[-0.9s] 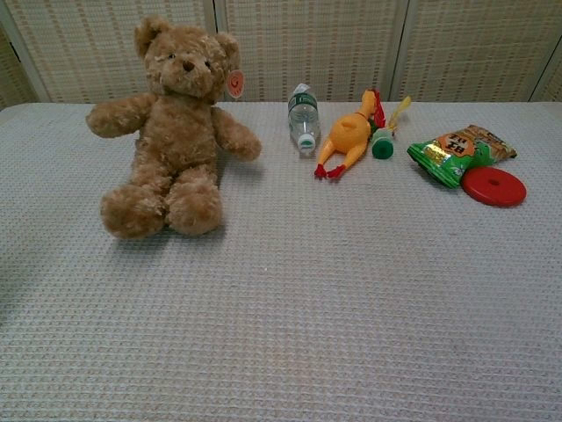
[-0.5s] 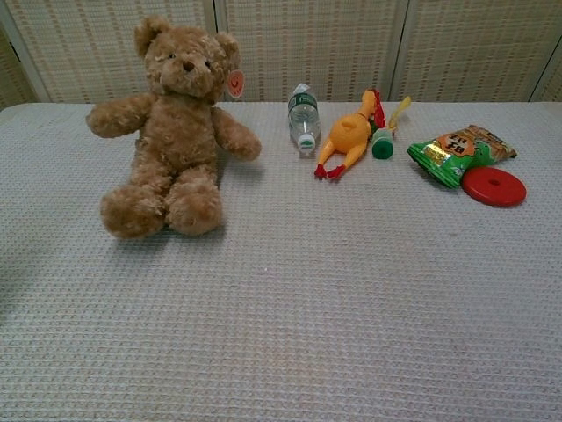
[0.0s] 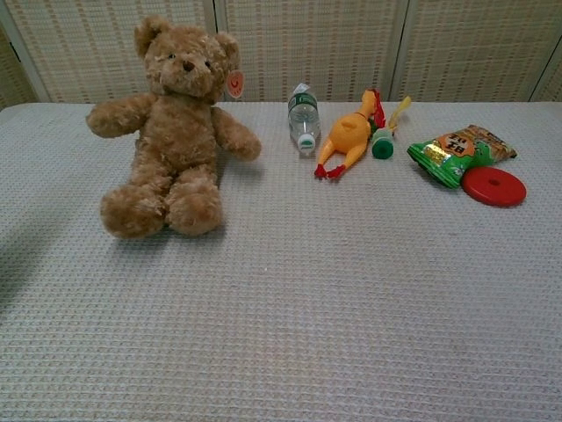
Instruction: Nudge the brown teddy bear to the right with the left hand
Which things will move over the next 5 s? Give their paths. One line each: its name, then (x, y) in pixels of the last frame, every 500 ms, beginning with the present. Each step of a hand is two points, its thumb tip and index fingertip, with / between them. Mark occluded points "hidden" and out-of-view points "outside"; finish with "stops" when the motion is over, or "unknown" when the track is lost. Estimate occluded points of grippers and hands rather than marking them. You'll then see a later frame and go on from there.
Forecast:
brown teddy bear: (174, 131) (174, 131) (174, 131) (174, 131) (175, 131) (175, 133) (175, 134) (179, 133) (182, 132) (182, 134) (190, 134)
left robot hand: outside (63, 164)/(54, 105) (102, 143)/(86, 97) (116, 132)/(104, 100) (113, 124)/(103, 100) (117, 134)/(108, 111) (118, 140)/(111, 118) (117, 129)/(110, 105) (118, 123)/(111, 98) (120, 136)/(114, 108) (89, 165)/(97, 111)

